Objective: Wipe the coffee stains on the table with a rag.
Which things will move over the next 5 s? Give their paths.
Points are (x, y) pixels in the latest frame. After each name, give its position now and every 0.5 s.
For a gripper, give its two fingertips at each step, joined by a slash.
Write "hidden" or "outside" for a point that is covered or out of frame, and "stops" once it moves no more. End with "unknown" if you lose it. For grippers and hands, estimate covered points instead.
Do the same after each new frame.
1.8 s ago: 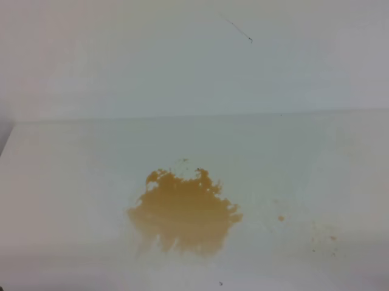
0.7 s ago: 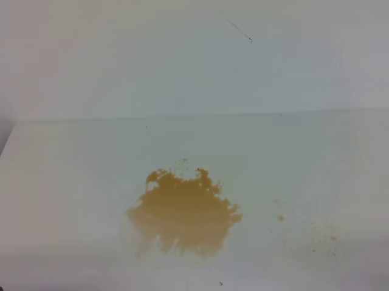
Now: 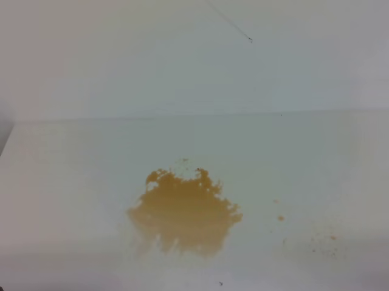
stained green patterned rag: hidden hidden hidden hidden hidden hidden hidden (387, 196) (315, 197) (232, 201) (203, 200)
black robot gripper: outside outside outside outside outside outside outside outside outside (214, 226)/(212, 220) (183, 215)/(181, 209)

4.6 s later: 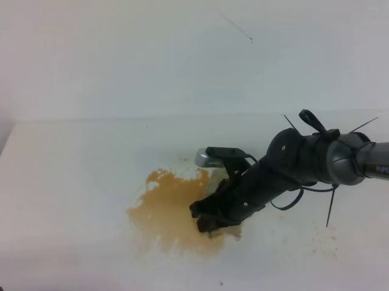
stained green patterned rag: (222, 204) (198, 199) (173, 194) (155, 194) (145, 202) (140, 210) (148, 223) (162, 225) (177, 201) (199, 231) (214, 219)
black robot gripper: (203, 230)/(201, 224) (178, 211)/(176, 206) (153, 193)/(150, 187) (138, 185)/(137, 180) (139, 195)/(140, 189) (145, 207)/(148, 202) (157, 225)/(160, 221) (171, 228)/(173, 223) (187, 200)/(190, 195) (212, 235)/(216, 231) (224, 226)/(228, 221)

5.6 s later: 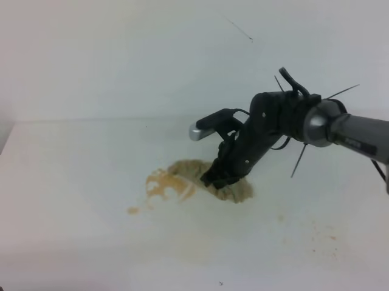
stained green patterned rag: (212, 181) (162, 183) (154, 202) (161, 204) (186, 195) (232, 173) (279, 151) (301, 172) (308, 222) stops
black robot gripper: (219, 187)/(222, 182) (162, 193)/(165, 188) (158, 209)/(160, 204) (170, 205)/(173, 201) (195, 199)/(198, 194) (241, 175)/(244, 170) (287, 152)/(290, 146) (309, 154)/(318, 151) (315, 173)/(333, 175) outside outside

